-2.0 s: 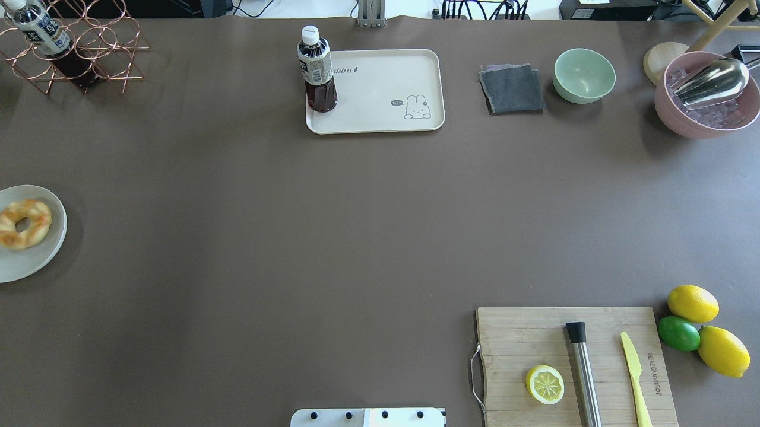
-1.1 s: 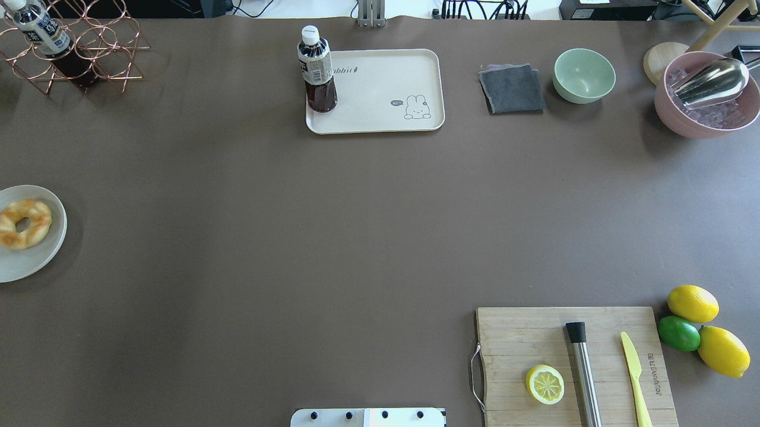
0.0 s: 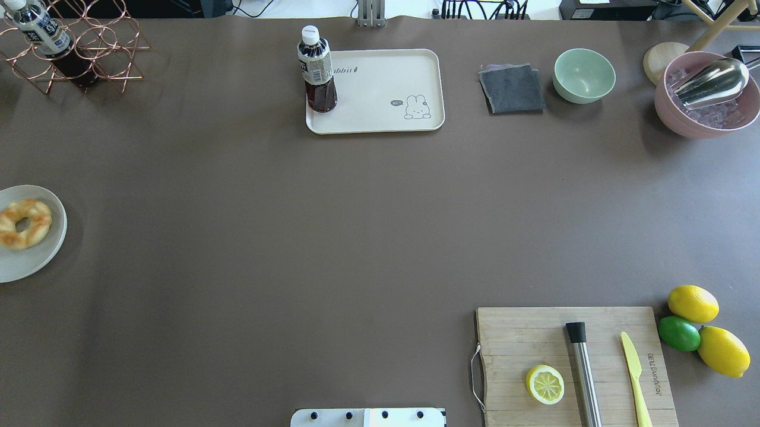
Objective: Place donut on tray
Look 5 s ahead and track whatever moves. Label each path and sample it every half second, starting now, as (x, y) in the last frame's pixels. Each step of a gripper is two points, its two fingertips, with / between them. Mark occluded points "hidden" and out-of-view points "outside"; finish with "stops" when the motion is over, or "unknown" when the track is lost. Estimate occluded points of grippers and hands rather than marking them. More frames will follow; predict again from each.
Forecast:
white round plate: (11, 234) (11, 234) (11, 234) (11, 234) (11, 234) (15, 232) (24, 229) (34, 226) (94, 206) (189, 182) (282, 169)
golden twisted donut: (23, 224) (23, 224) (23, 224) (23, 224) (23, 224) (26, 223) (34, 220) (43, 217) (99, 196) (192, 173) (278, 159)
robot's left gripper: outside outside outside outside outside outside outside outside (21, 198)/(22, 198) (132, 186)/(133, 186) (227, 176)/(228, 176)
robot's right gripper: outside outside outside outside outside outside outside outside outside (755, 145)/outside (662, 138)/(709, 144)

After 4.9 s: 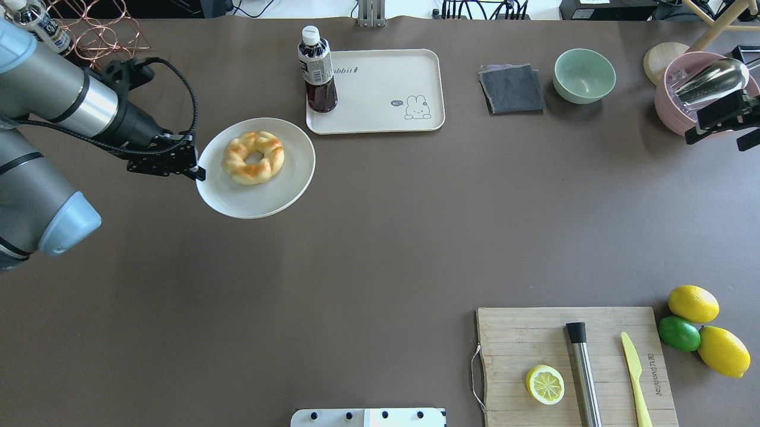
white round plate: (255, 167) (349, 175) (401, 185) (416, 187) (421, 189) (424, 188) (423, 189) (421, 190) (419, 174) (408, 124) (398, 83)
golden twisted donut: (254, 158) (339, 162) (389, 171) (403, 173) (408, 173) (411, 172) (410, 175) (408, 176) (409, 161) (406, 112) (403, 73)
robot's left gripper: (202, 178)/(204, 178) (289, 185)/(290, 185) (340, 197)/(341, 197) (356, 202)/(357, 201) (359, 204)/(360, 203) (362, 203)/(363, 202) (360, 203)/(362, 202) (346, 203)/(373, 193) (316, 201)/(366, 181) (305, 201)/(355, 181) (303, 201)/(353, 181)
robot's right gripper: (688, 139)/(735, 144) (602, 139)/(649, 147) (502, 152)/(552, 166) (456, 172)/(504, 186) (457, 178)/(492, 189) (463, 183)/(484, 189) (471, 185)/(475, 187) (474, 187)/(477, 188) (471, 182)/(474, 183) (453, 135)/(455, 136) (440, 96)/(442, 97)

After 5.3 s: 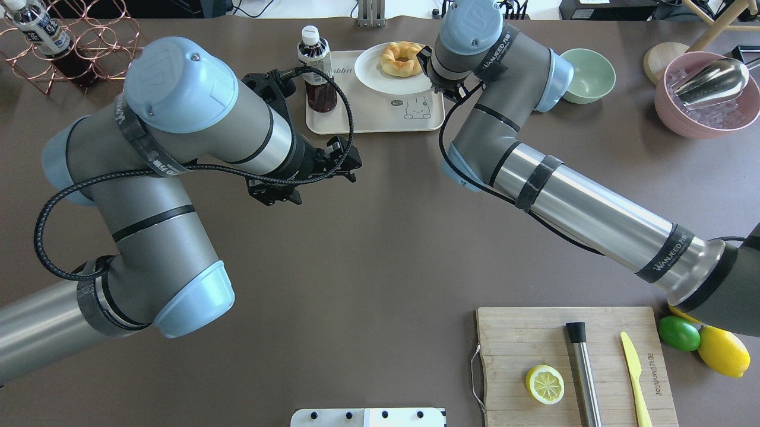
white round plate: (397, 69) (385, 79) stops
golden twisted donut: (403, 59) (389, 69) stops
robot's left gripper: (301, 198)/(351, 178) (300, 195)/(350, 175) (299, 193)/(348, 173) (282, 181)/(331, 159) (206, 174)/(257, 164) (85, 151)/(137, 156) outside outside outside outside outside
robot's right gripper: (433, 87)/(435, 89) (416, 98)/(418, 101) (410, 81)/(423, 97) (434, 61)/(467, 87) (570, 64)/(610, 76) (733, 90)/outside outside outside outside outside outside

